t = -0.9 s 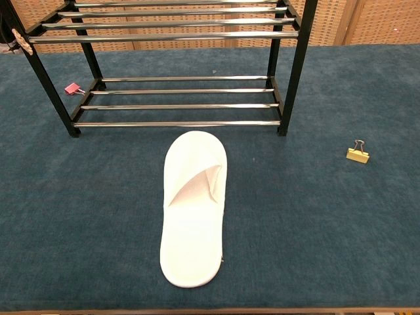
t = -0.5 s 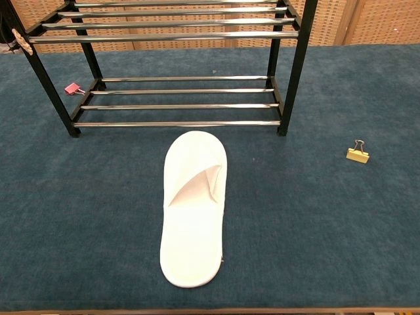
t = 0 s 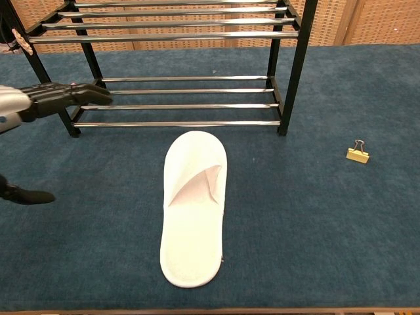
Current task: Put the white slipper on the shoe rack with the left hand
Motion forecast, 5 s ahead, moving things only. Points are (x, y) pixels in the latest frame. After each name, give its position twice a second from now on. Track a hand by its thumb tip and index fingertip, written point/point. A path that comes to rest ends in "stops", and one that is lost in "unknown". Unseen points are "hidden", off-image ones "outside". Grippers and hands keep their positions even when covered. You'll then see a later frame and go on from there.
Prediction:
white slipper: (194, 209) (194, 209) (194, 209) (192, 207) (188, 203) (172, 192) (154, 140) (159, 78) (166, 45) (165, 31) (166, 22)
five-fingered robot hand: (54, 198)/(112, 100) (157, 198)/(211, 114) (183, 196)/(230, 123) (202, 184)/(229, 143) (199, 164)/(209, 155) (175, 146)/(187, 140) (152, 87)/(169, 81) (159, 27)/(172, 23) (172, 9)/(180, 8) (176, 4)/(181, 3) (177, 0)/(182, 0)

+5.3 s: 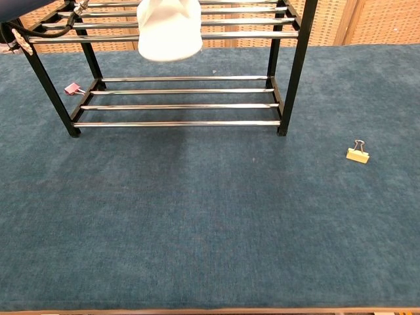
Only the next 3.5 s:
five-fingered robot hand: (177, 0)/(183, 0) (173, 0)/(182, 0) (175, 10)/(205, 0) (177, 9)/(211, 0) (182, 25)/(218, 0) (137, 62)/(182, 11) (68, 87)/(124, 28) outside

